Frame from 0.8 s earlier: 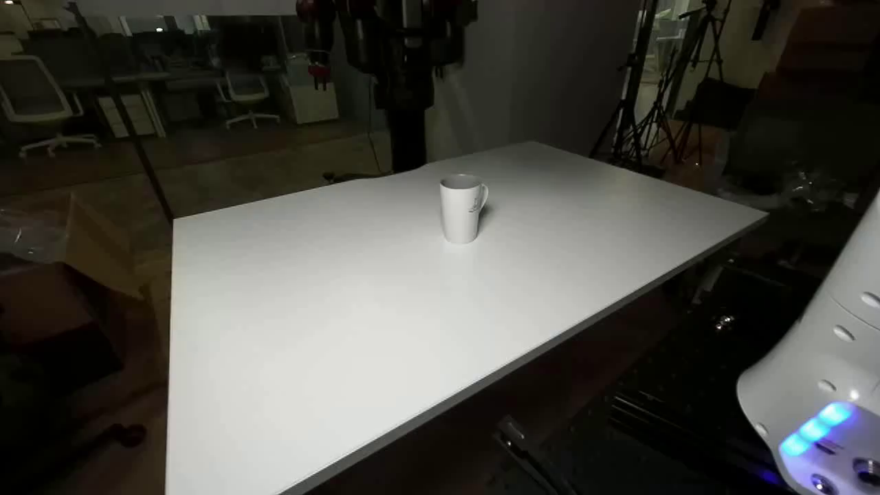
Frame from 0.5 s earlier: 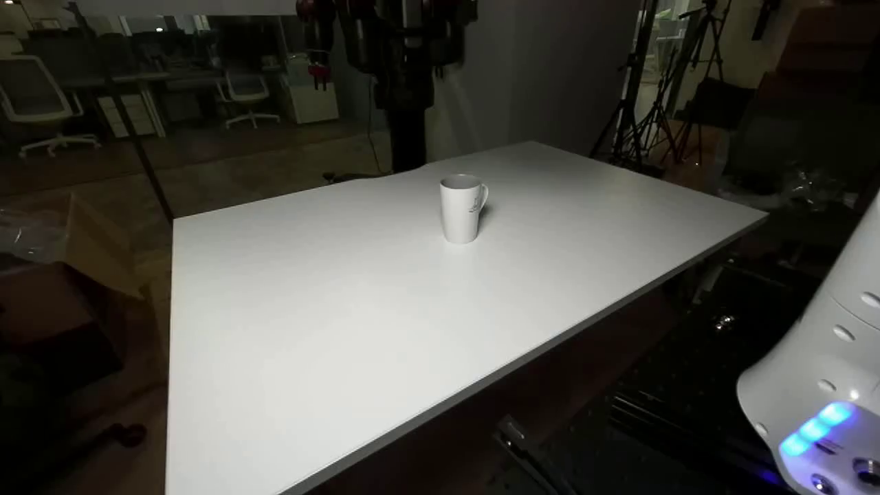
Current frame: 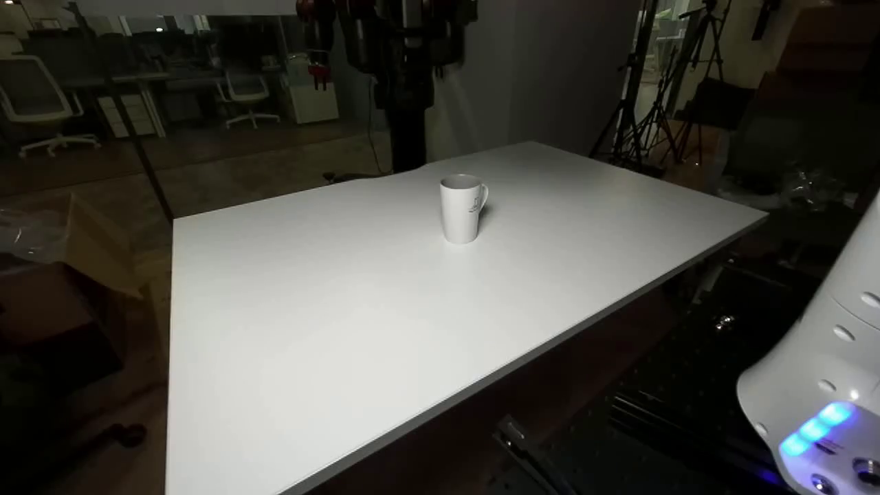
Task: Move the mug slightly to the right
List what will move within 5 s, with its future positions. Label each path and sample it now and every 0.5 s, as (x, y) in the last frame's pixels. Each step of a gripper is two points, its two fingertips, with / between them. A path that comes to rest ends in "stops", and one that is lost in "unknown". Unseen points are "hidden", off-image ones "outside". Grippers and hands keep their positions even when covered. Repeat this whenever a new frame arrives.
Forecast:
gripper: (457, 22)/(385, 15) (447, 16)/(377, 7) (471, 57)/(416, 50) (493, 92)/(443, 88) (510, 112)/(463, 111) (486, 147)/(443, 152) (475, 151)/(433, 157) (463, 168)/(422, 175) (459, 179)/(419, 187) (454, 190)/(423, 197) (442, 195)/(432, 197)

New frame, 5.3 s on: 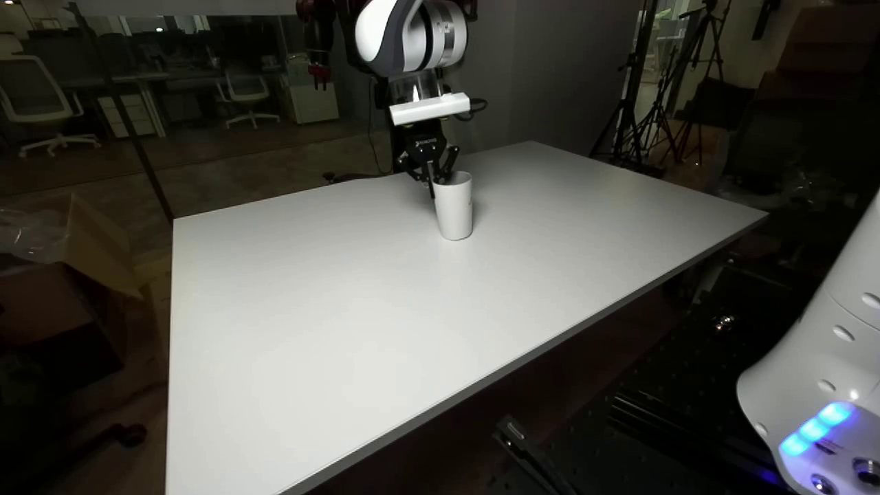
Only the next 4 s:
white mug: (454, 205) (466, 184) (476, 166) (484, 170) (491, 181) stops
gripper: (438, 196)/(434, 196) (451, 176)/(447, 177) (462, 152)/(458, 152) (471, 154)/(467, 154) (479, 172)/(476, 172) (481, 174)/(477, 174) (487, 172)/(471, 172) (494, 161)/(460, 163) (483, 137)/(444, 137)

